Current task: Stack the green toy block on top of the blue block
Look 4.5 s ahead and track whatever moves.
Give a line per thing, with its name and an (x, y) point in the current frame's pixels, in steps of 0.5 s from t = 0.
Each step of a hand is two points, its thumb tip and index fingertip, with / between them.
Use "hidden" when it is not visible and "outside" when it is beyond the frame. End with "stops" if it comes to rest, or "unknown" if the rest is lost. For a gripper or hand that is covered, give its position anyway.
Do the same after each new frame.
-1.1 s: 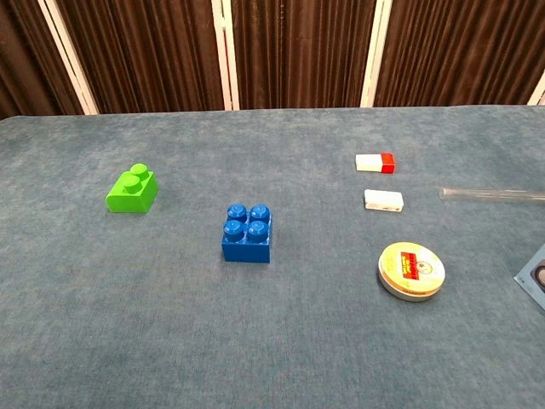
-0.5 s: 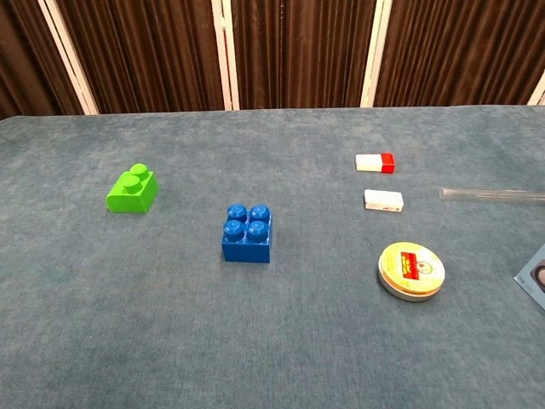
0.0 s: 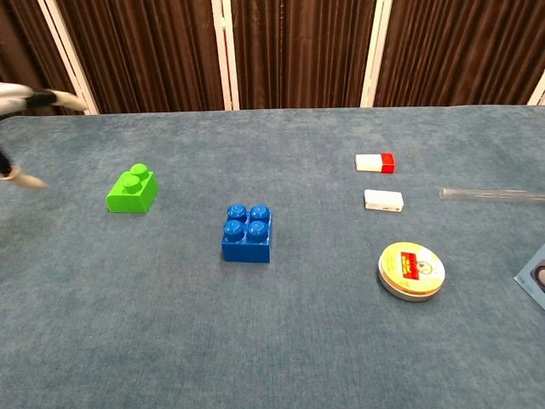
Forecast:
green toy block: (133, 190) (133, 190) (133, 190) (139, 185) (189, 169) (234, 183) (242, 203) (241, 211) stops
five-fingered robot hand: (43, 185)/(86, 107) (100, 198)/(145, 136) (121, 208)/(157, 166) (135, 202)/(160, 165) (184, 189)/(211, 149) (228, 207)/(260, 165) (238, 225)/(268, 182) (238, 233)/(268, 192) (238, 239)/(269, 198) (225, 211)/(267, 148)

